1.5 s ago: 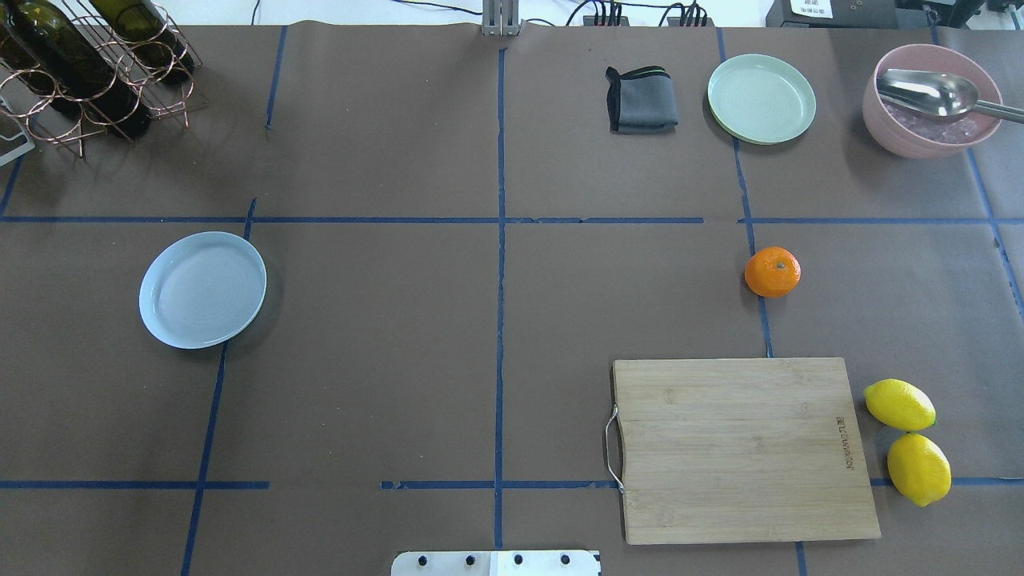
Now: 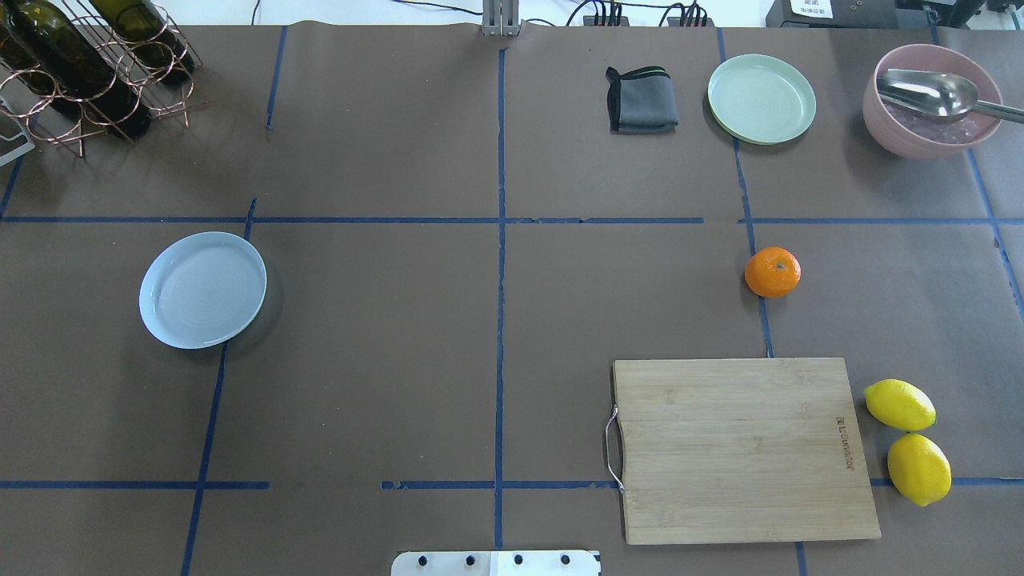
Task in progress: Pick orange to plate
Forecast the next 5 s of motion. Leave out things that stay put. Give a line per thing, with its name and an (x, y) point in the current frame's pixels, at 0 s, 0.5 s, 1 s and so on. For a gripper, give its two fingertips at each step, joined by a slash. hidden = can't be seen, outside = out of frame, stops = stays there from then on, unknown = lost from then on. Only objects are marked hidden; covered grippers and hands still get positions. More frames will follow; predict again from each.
light blue plate: (203, 290) (203, 290) (203, 290) (203, 290) (203, 290) (203, 290) (202, 290) (205, 287) (215, 242) (264, 179) (409, 226)
robot's left gripper: outside (38, 261)/(96, 256) (88, 267)/(143, 264) (115, 274)/(170, 274) (115, 283)/(172, 285) (115, 286)/(172, 288) (127, 288)/(172, 291) (152, 288)/(156, 288) (132, 236)/(134, 236) (183, 152)/(185, 152) (350, 215)/(352, 215)

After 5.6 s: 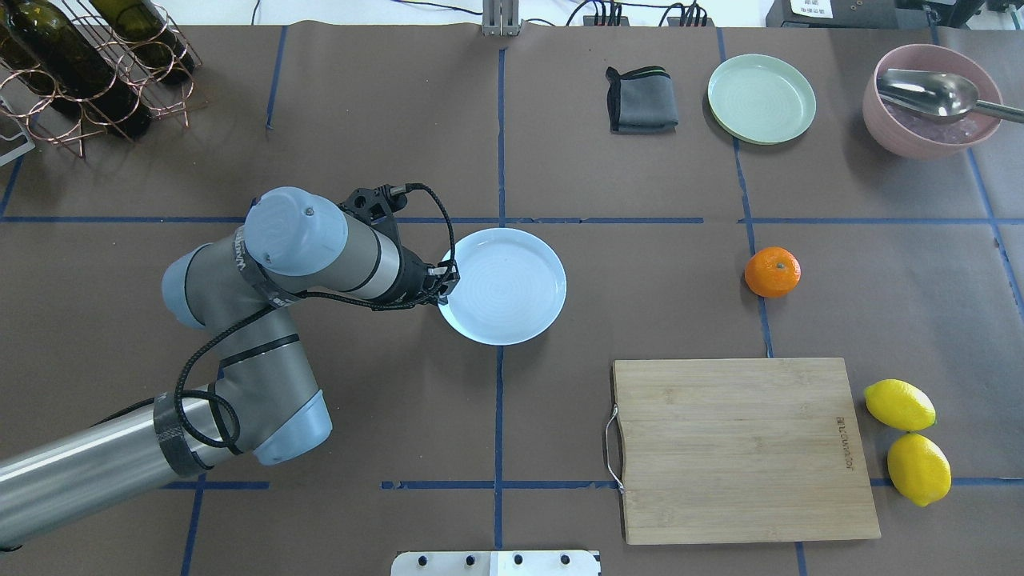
orange: (773, 272) (773, 272) (773, 272) (773, 272) (773, 272) (773, 272) (773, 272) (773, 272) (771, 272) (759, 263) (720, 239)
robot's left gripper: (441, 298)/(442, 297) (439, 301)/(443, 300) (398, 283)/(445, 273) (355, 262)/(409, 251) (310, 237)/(370, 231) (265, 208)/(329, 207) (260, 205)/(324, 205) (259, 205)/(324, 205) (259, 205)/(323, 205) (259, 205)/(323, 205) (248, 191)/(312, 191)
robot's right gripper: outside outside outside (907, 179)/(970, 179) (825, 210)/(886, 210) (772, 247)/(830, 245) (756, 267)/(813, 263) (743, 269)/(799, 265) (744, 273)/(800, 269) (734, 265)/(777, 261) (696, 237)/(741, 233)

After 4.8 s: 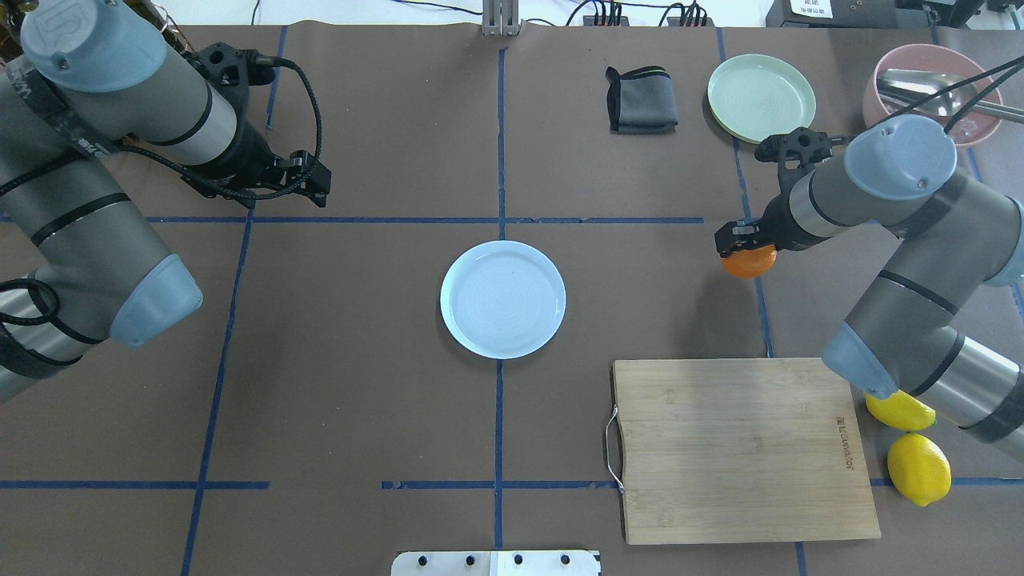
orange: (747, 253) (668, 243) (566, 262) (522, 284) (510, 292) stops
robot's left gripper: (256, 201)/(321, 200) (219, 174)/(286, 179) (135, 156)/(203, 171) (113, 157)/(181, 173) (107, 157)/(175, 174) (101, 159)/(169, 175) (16, 141)/(86, 165) outside outside outside outside
robot's right gripper: (722, 251)/(765, 248) (640, 236)/(686, 233) (534, 256)/(581, 254) (499, 282)/(545, 278) (479, 291)/(532, 285) (466, 261)/(526, 257) (569, 208)/(634, 202) (747, 171)/(813, 159) (929, 165)/(991, 150) outside outside

